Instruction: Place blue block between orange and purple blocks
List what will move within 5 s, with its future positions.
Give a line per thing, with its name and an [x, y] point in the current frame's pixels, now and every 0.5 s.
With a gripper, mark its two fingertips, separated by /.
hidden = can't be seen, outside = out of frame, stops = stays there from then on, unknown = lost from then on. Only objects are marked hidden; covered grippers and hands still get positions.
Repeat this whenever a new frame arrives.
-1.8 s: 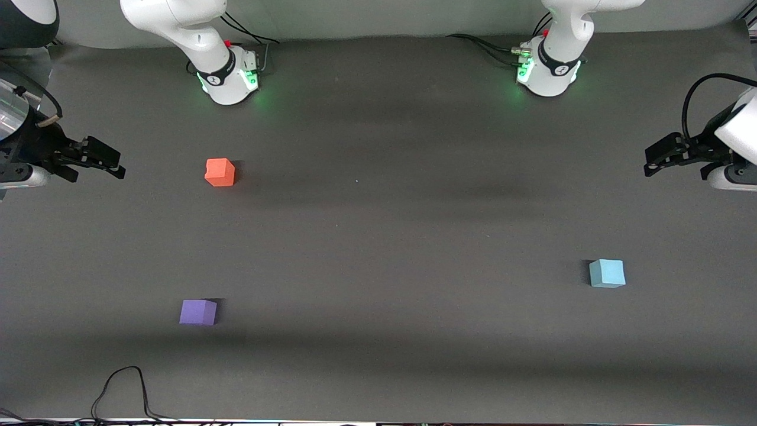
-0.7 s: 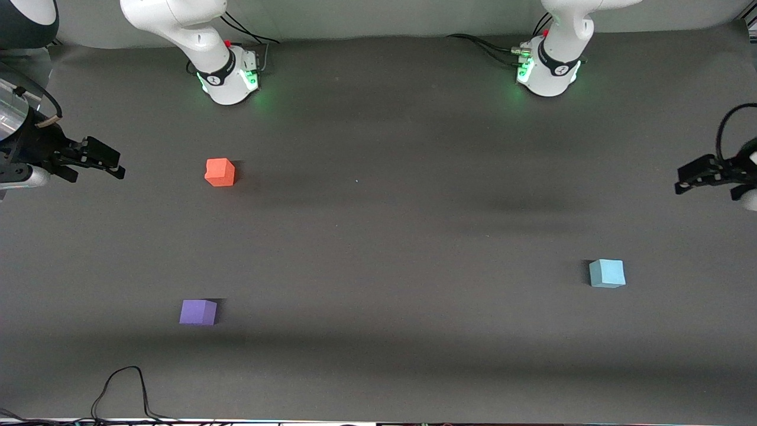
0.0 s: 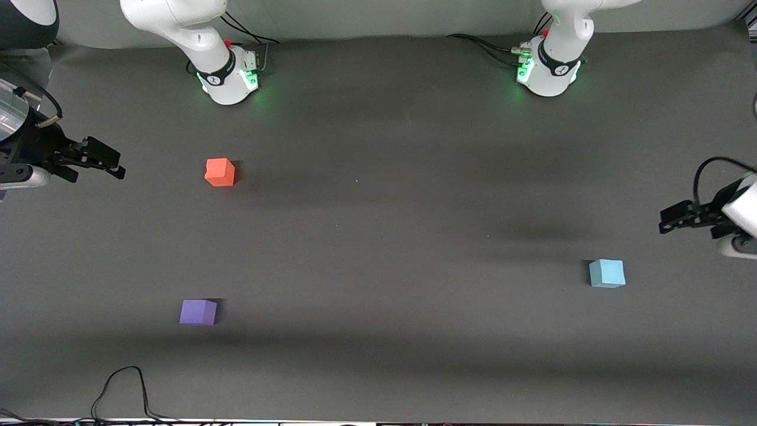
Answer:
light blue block: [607, 273] [607, 273] [607, 273] [608, 273] [609, 273] [632, 270] hidden hidden hidden hidden hidden
robot's left gripper: [664, 229]/[712, 234] [624, 271]/[663, 274] [597, 281]/[632, 284] [594, 279]/[623, 282] [601, 280]/[620, 281] [621, 278]/[644, 279] [481, 247]/[502, 246] [373, 219]/[392, 218] [354, 224]/[370, 222] [349, 228]/[376, 224] [380, 234]/[417, 229]

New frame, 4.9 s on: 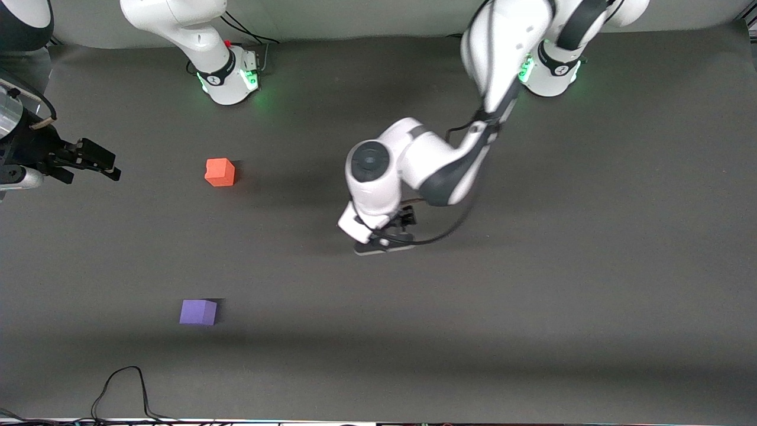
light blue block: hidden hidden [362, 221] [362, 221] [362, 221] [354, 222] [329, 223] [304, 223] [248, 227] [205, 230] [210, 230]
robot's left gripper: [366, 233]/[400, 228] [501, 243]/[544, 238] [628, 226]/[676, 226] [655, 207]/[707, 207] [658, 186]/[711, 187] [659, 175]/[712, 176] stops
robot's right gripper: [74, 179]/[117, 176] [113, 187]/[156, 181] [206, 178]/[246, 166] [306, 187]/[343, 179] [343, 207]/[374, 201] [343, 218]/[373, 214] [351, 222]/[368, 220] [310, 220]/[329, 219] [192, 226]/[212, 223] [194, 228]/[211, 226] [201, 229]/[218, 228]

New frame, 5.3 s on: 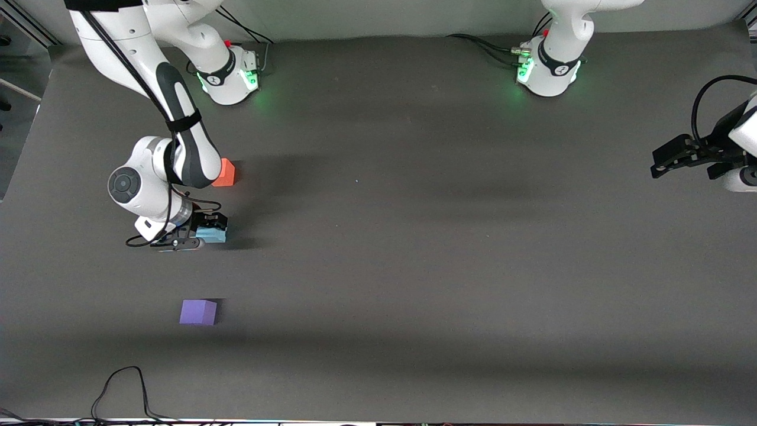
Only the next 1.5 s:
robot's right gripper: [198, 229]/[221, 227] [192, 223]/[221, 219] [134, 199]/[166, 190] [104, 162]/[146, 154]

